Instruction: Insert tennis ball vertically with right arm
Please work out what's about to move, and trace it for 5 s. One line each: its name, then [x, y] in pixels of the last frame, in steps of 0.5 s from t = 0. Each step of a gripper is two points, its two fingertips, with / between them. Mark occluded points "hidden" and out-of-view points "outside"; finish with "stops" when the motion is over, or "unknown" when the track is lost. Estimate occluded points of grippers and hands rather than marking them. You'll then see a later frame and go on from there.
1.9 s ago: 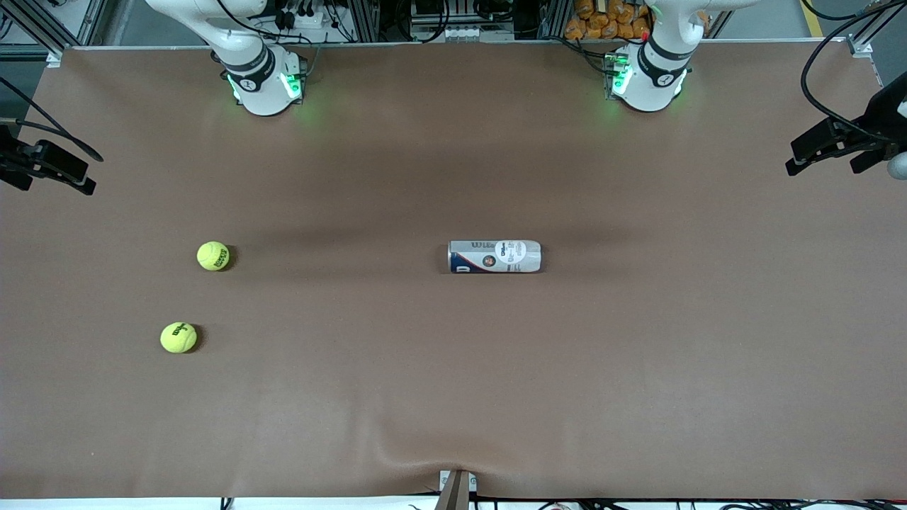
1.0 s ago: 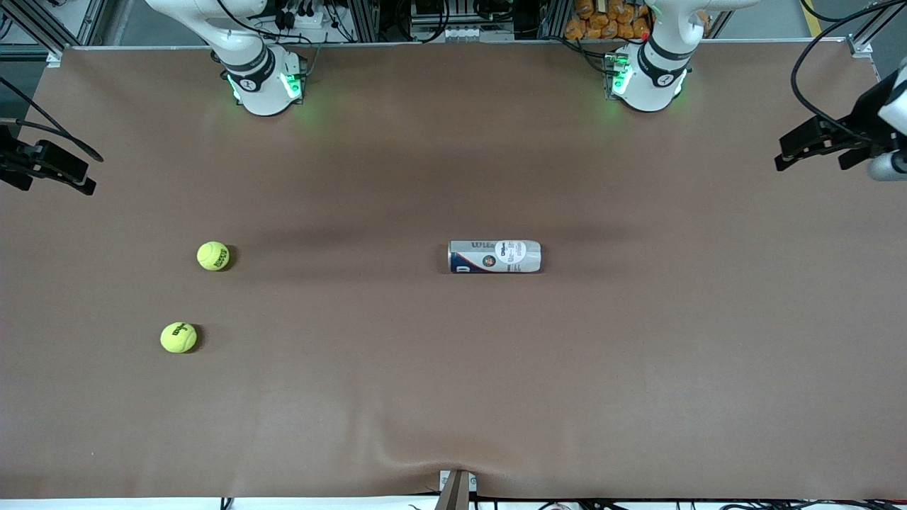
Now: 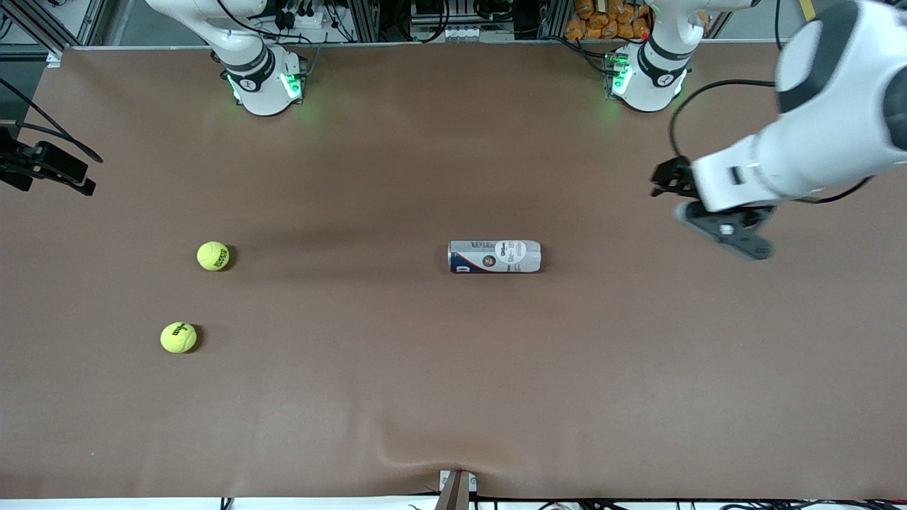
tennis ball can: [495, 256] [495, 256] [495, 256] [495, 256] [495, 256] [495, 256] [495, 256] [495, 256] [495, 255] [493, 259] [461, 261]
robot's left gripper: [653, 193]/[700, 220] [584, 210]/[612, 252] [546, 230]/[556, 273] [519, 245]/[523, 285] [508, 247]/[508, 284] [499, 238]/[498, 273] [502, 236]/[501, 270] [499, 236]/[499, 270] [500, 236]/[499, 269] [499, 247]/[498, 271] [467, 253]/[469, 271]
robot's right gripper: [33, 186]/[91, 190] [33, 186]/[91, 190] [33, 186]/[91, 190] [33, 186]/[91, 190] [33, 186]/[91, 190] [33, 186]/[91, 190] [34, 186]/[91, 190] [49, 209]/[108, 212] [101, 248]/[154, 249] [127, 262]/[176, 263] [154, 260]/[198, 264]

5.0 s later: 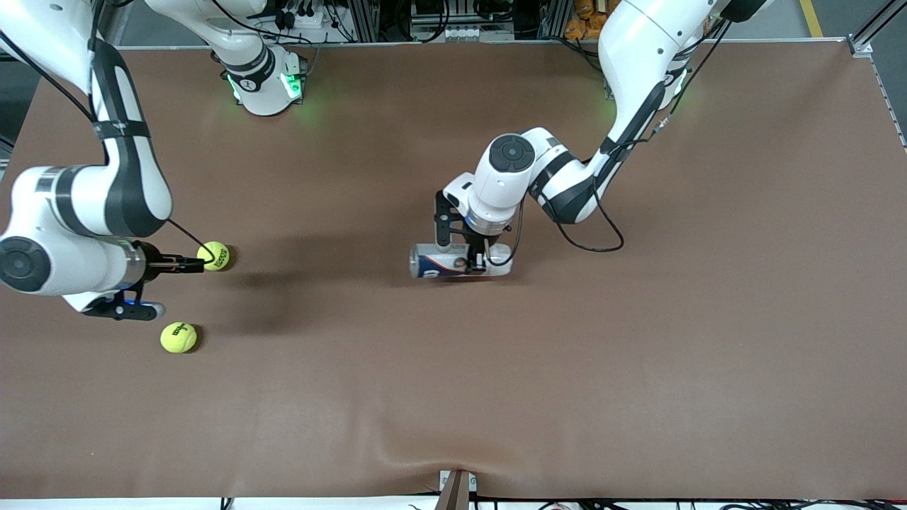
tennis ball can: [461, 261] [445, 266] [430, 272] [418, 276] [408, 279] [404, 283] [406, 286] [403, 283] [395, 273] [388, 260] [380, 250]
yellow tennis ball: [213, 256] [213, 256] [213, 256] [213, 256] [213, 256] [208, 255] [203, 249] [212, 244] [230, 241] stops
robot's left gripper: [466, 252]/[467, 271] [436, 255]/[440, 274] [435, 265]/[439, 285] [426, 264]/[428, 286] [413, 275]/[414, 297] [411, 280]/[412, 303] [409, 279]/[411, 302] [407, 278]/[409, 301] [395, 266]/[396, 289] [392, 257]/[392, 280] [377, 245]/[377, 268]
robot's right gripper: [155, 260]/[198, 264] [177, 260]/[216, 265] [189, 251]/[226, 257] [193, 249]/[228, 255] [198, 253]/[231, 259] [202, 255]/[227, 259] [187, 250]/[214, 254] [202, 245]/[230, 249] [229, 239]/[255, 245] stops

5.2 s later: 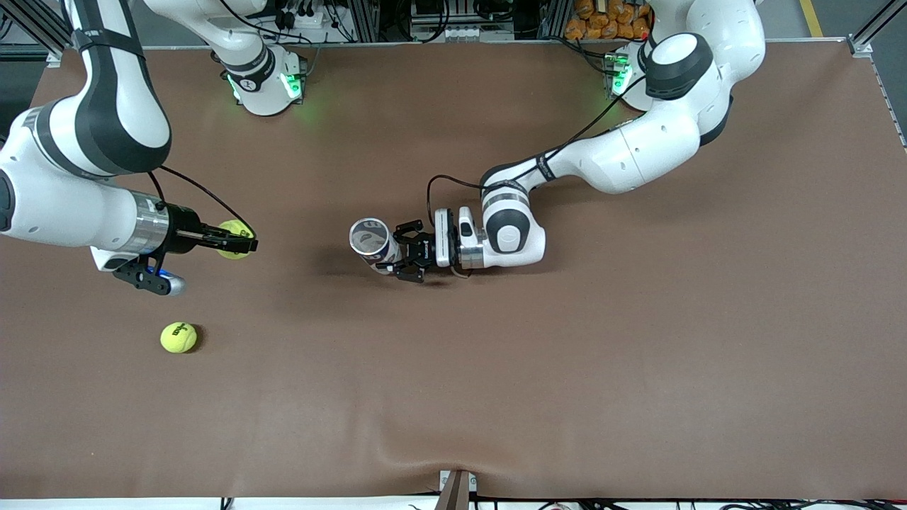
yellow tennis ball: [234, 239] [245, 235] [293, 225] [326, 229] [355, 222] [366, 220] [370, 230] [371, 237] [371, 238] [375, 245] [380, 255]
robot's right gripper: [230, 237]/[255, 244] [240, 232]/[263, 245] [291, 218]/[311, 236] [324, 220]/[341, 243] [351, 213]/[368, 235] [360, 209]/[377, 232] [350, 207]/[374, 240] [295, 220]/[322, 251] [176, 262]/[210, 280] [143, 307]/[180, 317] [150, 327]/[185, 335]

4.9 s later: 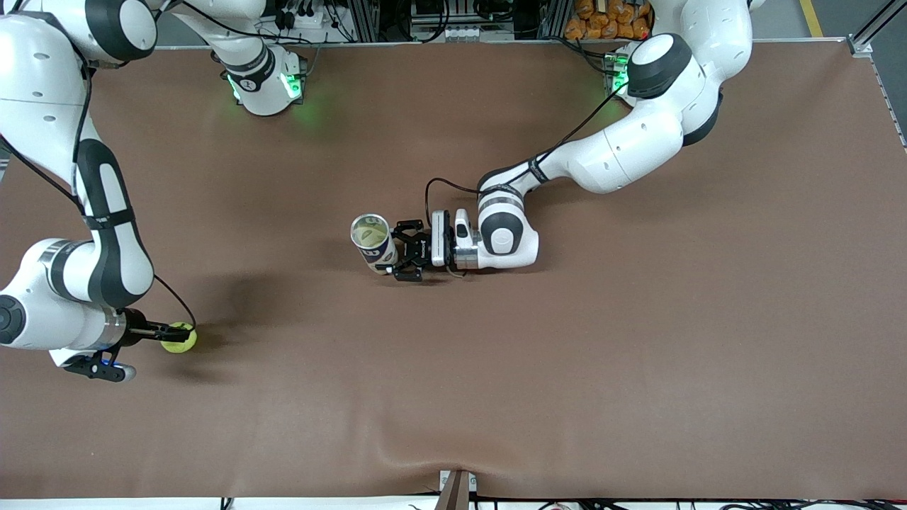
yellow tennis ball: [179, 337] [179, 337] [172, 337] [194, 316] [218, 294] [241, 272] [327, 242] [364, 228] [368, 229] [370, 233] [371, 237]
robot's right gripper: [150, 326]/[185, 334] [152, 333]/[186, 341] [157, 331]/[190, 339] [165, 332]/[188, 338] [176, 307]/[200, 314] [240, 261]/[262, 276] [336, 225]/[355, 248] [363, 214]/[382, 238] [357, 209]/[381, 239] [346, 211]/[371, 246] [286, 222]/[315, 255]

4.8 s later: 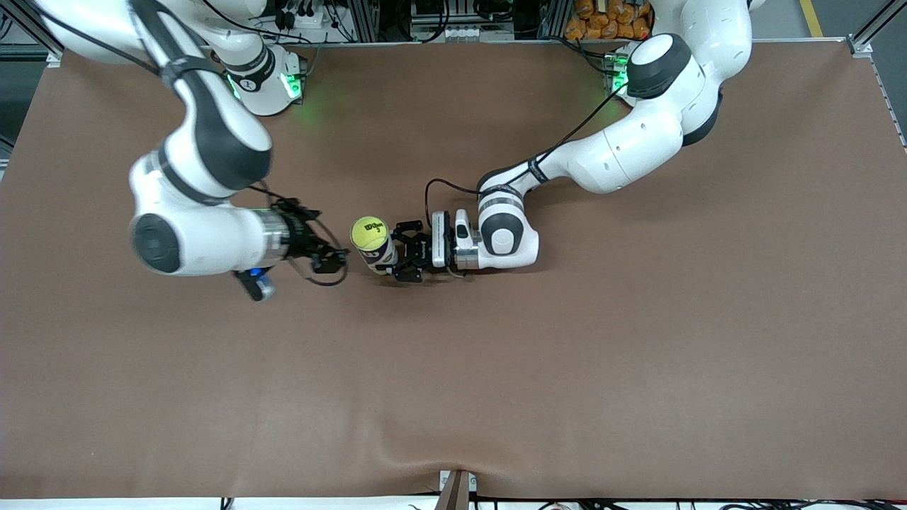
robot's left gripper: [376, 240]/[375, 267] [382, 242]/[381, 273] [383, 243]/[383, 275] [385, 242]/[385, 278] [391, 244]/[392, 279] [408, 239]/[409, 275] [440, 248]/[442, 285] [482, 264]/[479, 303] [524, 274]/[518, 315] [566, 269]/[560, 312] [602, 246]/[613, 289]
robot's right gripper: [320, 215]/[347, 250] [260, 228]/[290, 259] [258, 228]/[288, 259] [245, 232]/[278, 258] [252, 228]/[284, 252] [252, 226]/[285, 249] [240, 230]/[275, 250] [213, 238]/[249, 254] [204, 246]/[239, 257] [165, 257]/[204, 261] [116, 215]/[162, 215]

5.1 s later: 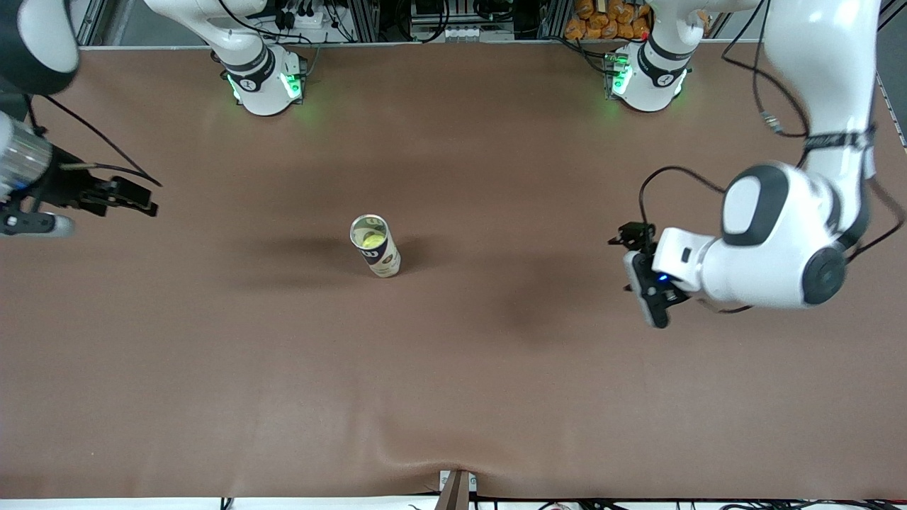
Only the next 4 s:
robot's left gripper: [611, 243]/[628, 284] [645, 225]/[688, 248] [704, 192]/[762, 201] [784, 154]/[847, 155] [795, 156]/[859, 154] [791, 166]/[852, 164] stops
robot's right gripper: [107, 211]/[153, 211] [47, 174]/[102, 173] [26, 140]/[84, 143] [41, 171]/[98, 171] [40, 175]/[97, 178] [49, 177]/[104, 180] [44, 176]/[100, 178] stops

